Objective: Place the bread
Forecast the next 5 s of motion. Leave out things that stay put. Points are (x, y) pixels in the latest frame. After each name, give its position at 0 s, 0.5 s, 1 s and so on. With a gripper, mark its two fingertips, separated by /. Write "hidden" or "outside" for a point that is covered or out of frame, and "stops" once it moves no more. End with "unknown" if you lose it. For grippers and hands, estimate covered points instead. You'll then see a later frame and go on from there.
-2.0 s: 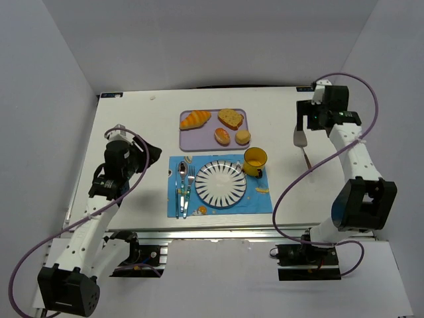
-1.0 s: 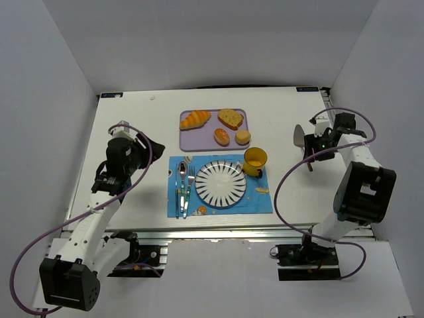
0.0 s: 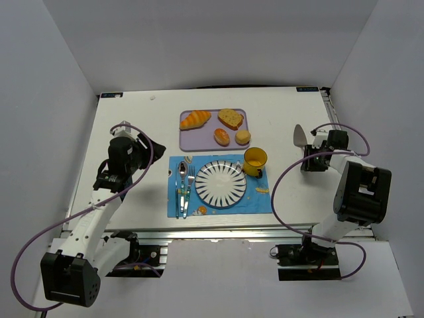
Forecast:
metal cake server with wooden handle: (303, 146) (303, 146) (303, 146) (303, 145) (247, 126) (213, 126) (213, 140) (215, 144) (214, 141) (211, 137) (209, 135)
robot's right gripper: (302, 168)/(308, 168) (305, 165)/(310, 165) (305, 166)/(309, 166) (308, 165)/(310, 165) (295, 134)/(297, 133) (234, 135)/(235, 134) (229, 152)/(231, 150) (227, 158)/(229, 157) (224, 154)/(226, 154) (221, 152)/(223, 151) (218, 148)/(221, 148)

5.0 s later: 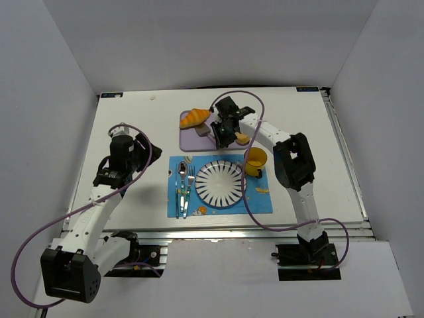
metal cake server with wooden handle: (209, 135) (212, 137) (211, 132) (214, 143) (220, 166) (227, 187) (235, 193) (239, 182) (243, 187) (251, 186) (262, 185)
croissant: (195, 118) (198, 120) (196, 114) (195, 127) (198, 154) (203, 181) (211, 187) (216, 178) (221, 184) stops
robot's right gripper: (218, 148)/(220, 147) (220, 152)/(222, 151) (221, 147)/(223, 146) (231, 160)/(233, 159) (245, 185)/(246, 183) (254, 203)/(255, 200) (264, 203)/(265, 200) (265, 190)/(266, 188) (271, 191)/(272, 188) (279, 189)/(280, 187) (293, 191)/(294, 188)

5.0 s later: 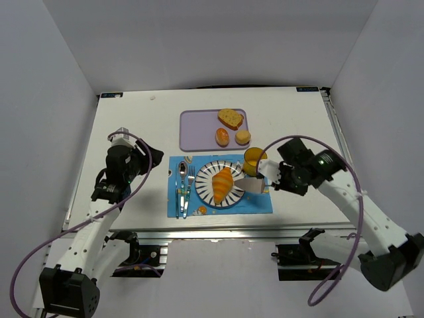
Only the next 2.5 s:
metal cake server with wooden handle: (262, 185) (259, 153) (300, 132) (293, 142) stops
robot's right gripper: (293, 190)/(293, 187) (285, 168)/(287, 165) (304, 154)/(306, 154) (297, 160)/(300, 160) (293, 163)/(302, 162) (297, 125)/(318, 121)

